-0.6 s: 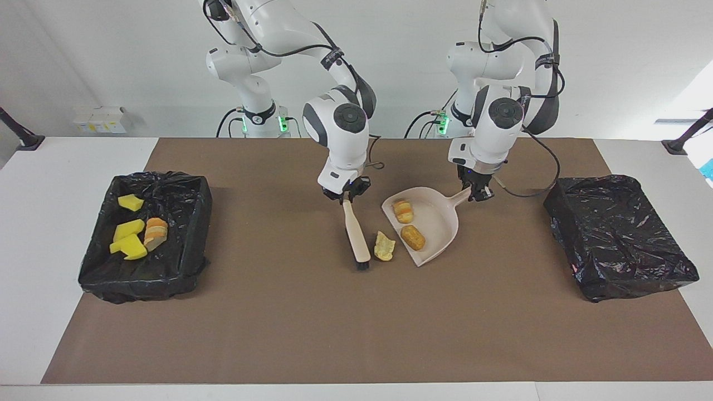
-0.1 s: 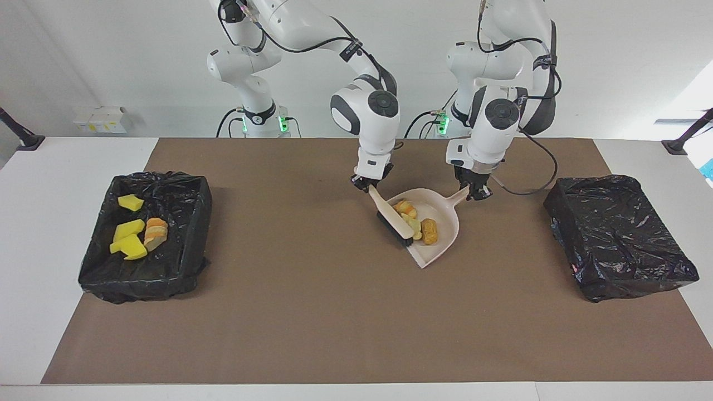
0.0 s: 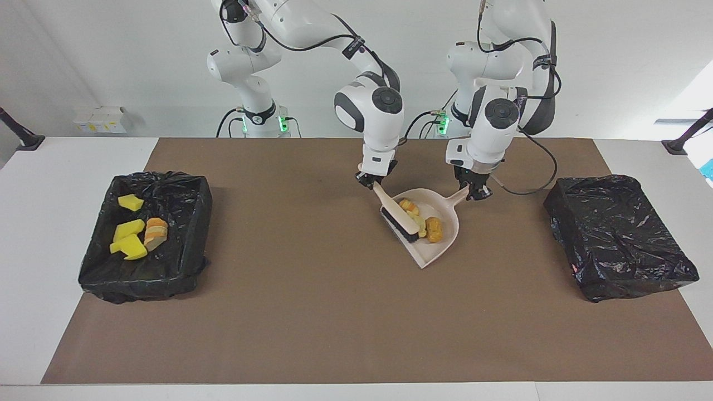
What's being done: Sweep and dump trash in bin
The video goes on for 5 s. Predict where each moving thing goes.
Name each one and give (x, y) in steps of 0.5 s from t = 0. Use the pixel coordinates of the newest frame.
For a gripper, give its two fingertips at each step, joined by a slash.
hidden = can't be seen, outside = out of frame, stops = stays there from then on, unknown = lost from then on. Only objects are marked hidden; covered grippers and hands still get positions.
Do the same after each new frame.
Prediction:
beige hand brush: (396, 212) (381, 197) (367, 183) (386, 169) (395, 172) (395, 169) stops
beige dustpan: (426, 224) (435, 233) (444, 243) (514, 241) (598, 227) (651, 199) (665, 188) (670, 198) (675, 200) (666, 208) (607, 229)
orange-striped bread piece: (409, 207) (419, 217) (429, 227) (487, 227) (564, 216) (613, 192) (625, 184) (616, 204) (603, 226) (603, 226) hidden
pale yellow food piece: (418, 224) (432, 233) (447, 242) (513, 240) (594, 226) (646, 200) (646, 199) (611, 221) (587, 205) (587, 205) hidden
golden brown nugget: (433, 229) (450, 237) (468, 244) (535, 238) (617, 221) (670, 194) (672, 195) (644, 233) (648, 246) stops
robot's left gripper: (462, 192)/(468, 199) (461, 200)/(468, 207) (476, 205)/(485, 211) (529, 193)/(540, 199) (598, 177)/(610, 181) (663, 141)/(677, 144) (697, 130)/(711, 134) outside outside outside (619, 169)/(634, 173)
robot's right gripper: (372, 187)/(378, 184) (362, 185)/(369, 181) (347, 154)/(355, 152) (378, 143)/(385, 142) (393, 147)/(400, 147) (384, 145)/(405, 145) (357, 145)/(387, 142) (315, 151)/(348, 145) (258, 165)/(294, 158) (198, 168)/(237, 164) (145, 152)/(185, 152)

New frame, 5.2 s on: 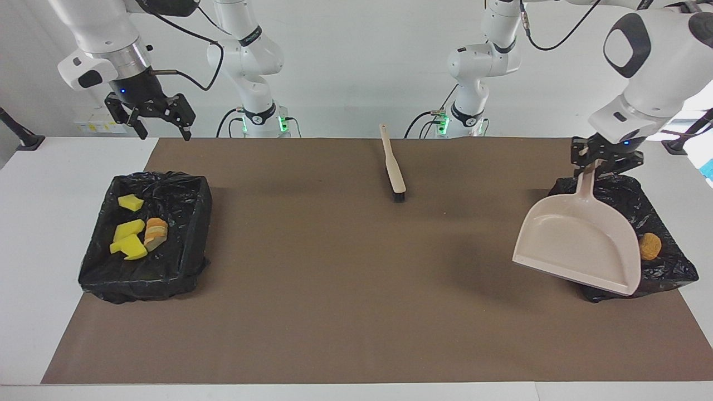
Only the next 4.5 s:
beige dustpan: (579, 237) (485, 251) (409, 262) (400, 257) (391, 252) stops
robot's left gripper: (575, 175)/(589, 178) (472, 192)/(484, 194) (407, 210)/(418, 212) (395, 208)/(405, 210) (390, 206)/(400, 208) (386, 206)/(412, 208) (444, 205)/(475, 203) (503, 183)/(535, 186) (540, 148)/(577, 150) (541, 141)/(579, 143)

